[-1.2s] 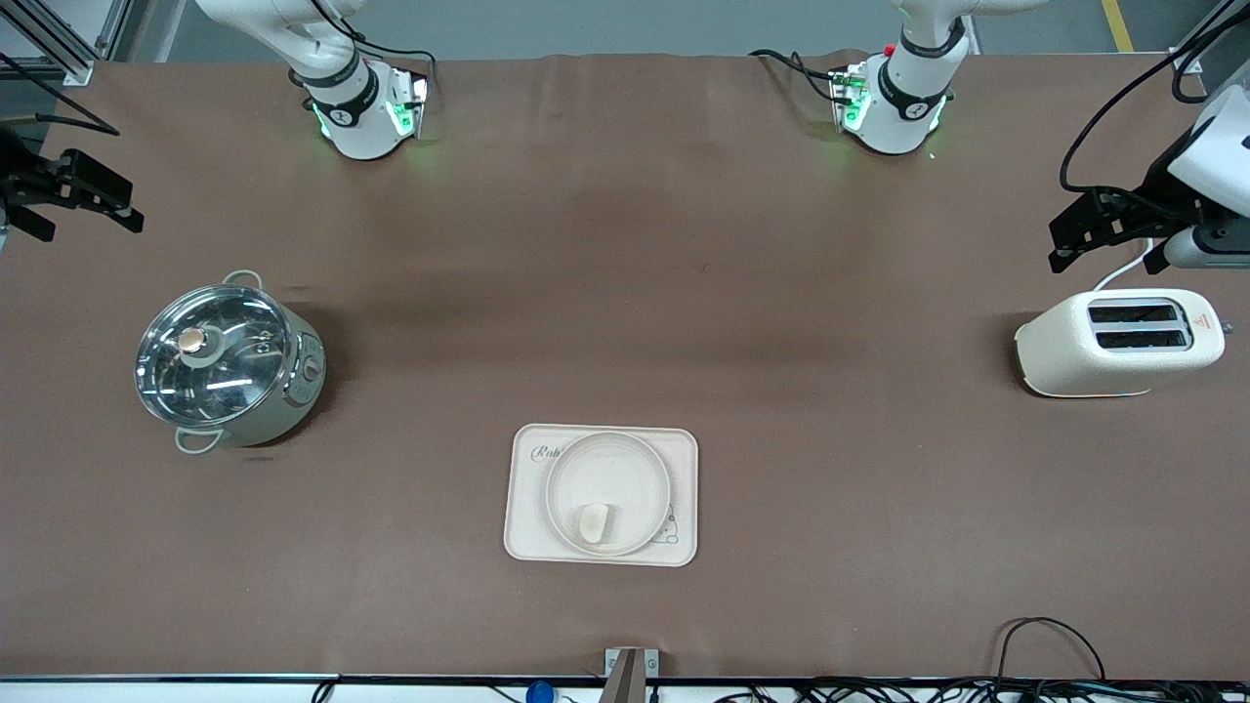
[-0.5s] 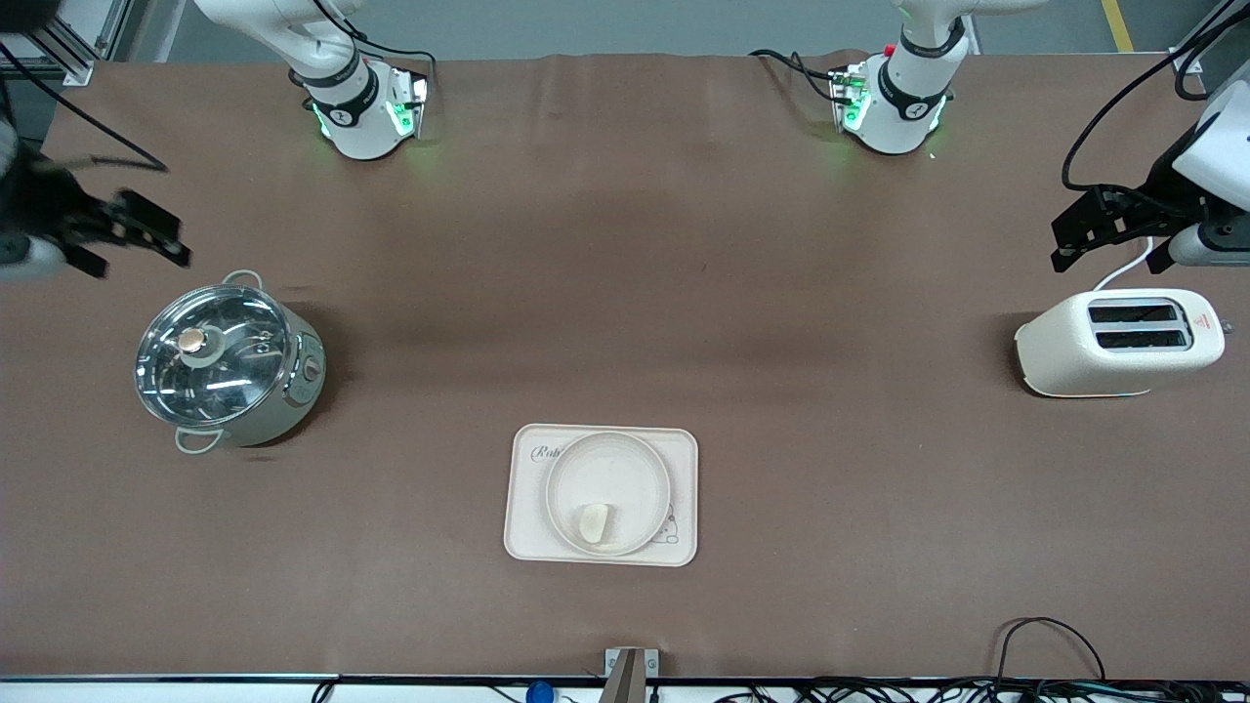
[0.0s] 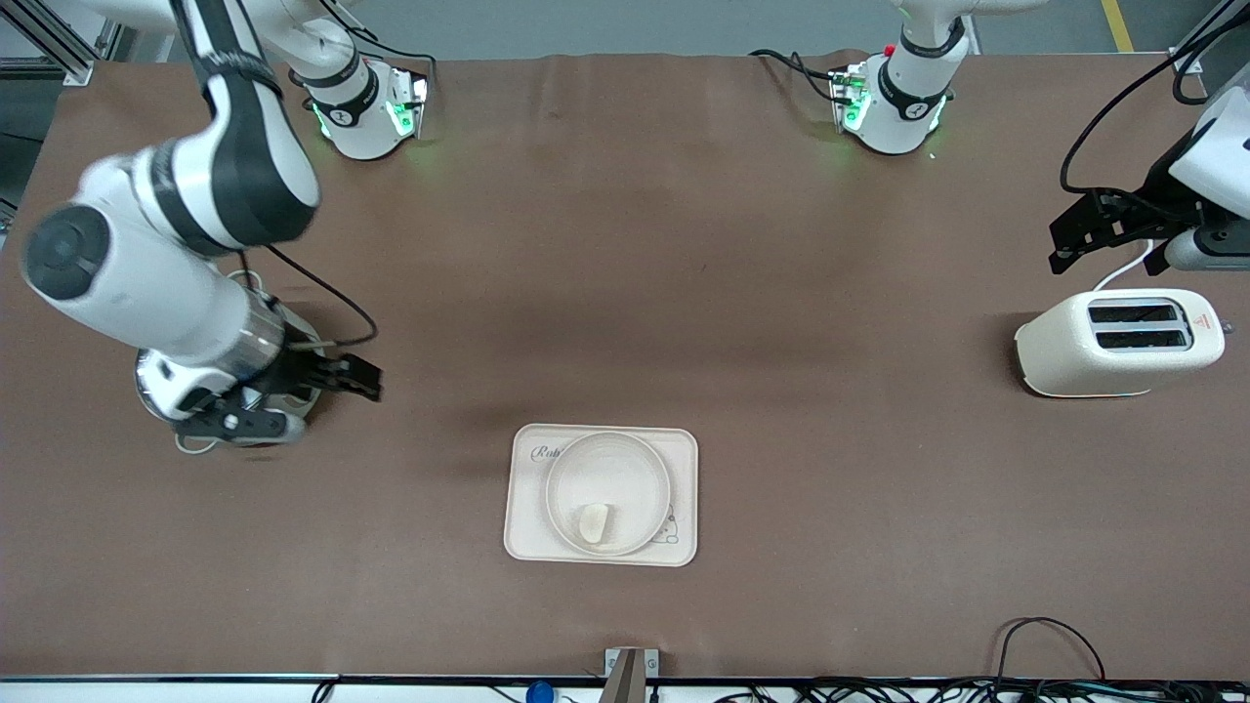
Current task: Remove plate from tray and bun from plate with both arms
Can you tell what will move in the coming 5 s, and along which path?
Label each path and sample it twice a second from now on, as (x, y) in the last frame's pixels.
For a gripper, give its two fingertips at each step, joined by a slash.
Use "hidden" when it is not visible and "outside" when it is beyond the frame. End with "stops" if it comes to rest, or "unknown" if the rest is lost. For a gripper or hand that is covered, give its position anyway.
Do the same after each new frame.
round cream plate: (607, 492) (607, 492) (607, 492) (607, 492) (607, 492) (604, 475) (599, 440) (615, 363) (618, 355) (622, 349) (623, 346)
small white bun: (594, 521) (594, 521) (594, 521) (594, 521) (594, 521) (592, 506) (589, 473) (613, 392) (616, 383) (620, 375) (621, 371)
robot's left gripper: (1057, 268)/(1144, 269) (1053, 272)/(1139, 273) (1054, 272)/(1140, 273) (1054, 272)/(1140, 273) (1054, 272)/(1140, 273) (1055, 272)/(1142, 273) (1056, 272)/(1142, 273) (1056, 273)/(1142, 273) (1052, 264)/(1137, 264) (1008, 251)/(1090, 250) (749, 290)/(816, 285)
robot's right gripper: (307, 392)/(371, 392) (427, 448)/(474, 449) (499, 479)/(532, 481) (536, 487)/(561, 488) (547, 488)/(555, 488) (546, 490)/(549, 490) (536, 448)/(539, 448) (557, 378)/(559, 377) (572, 358)/(575, 357) (525, 372)/(560, 361) (372, 385)/(430, 371)

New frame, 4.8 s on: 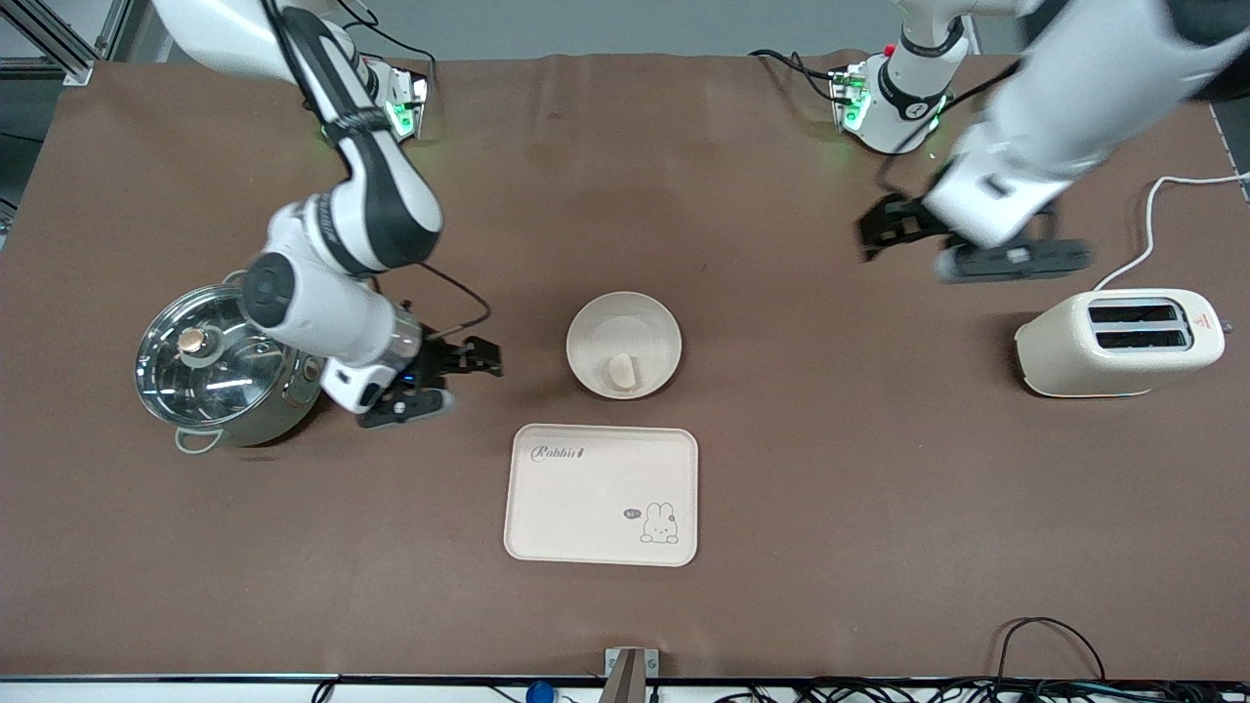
small white bun: (621, 371) (621, 371) (621, 371) (621, 371) hidden hidden (852, 463) (843, 461) (833, 457) stops
robot's left gripper: (866, 255)/(940, 252) (654, 348)/(713, 337) (601, 371)/(649, 357) (601, 375)/(631, 366) (632, 376)/(637, 374) (762, 430)/(767, 430) (846, 456)/(858, 457) (832, 456)/(882, 462) (840, 464)/(894, 469) (890, 466)/(958, 474) (976, 365)/(1059, 370)
robot's right gripper: (446, 385)/(498, 371) (278, 360)/(341, 350) (147, 302)/(218, 295) (59, 262)/(139, 256) (42, 250)/(123, 245) (51, 251)/(132, 245) (74, 255)/(156, 245) (82, 260)/(164, 249) (88, 261)/(170, 248) stops

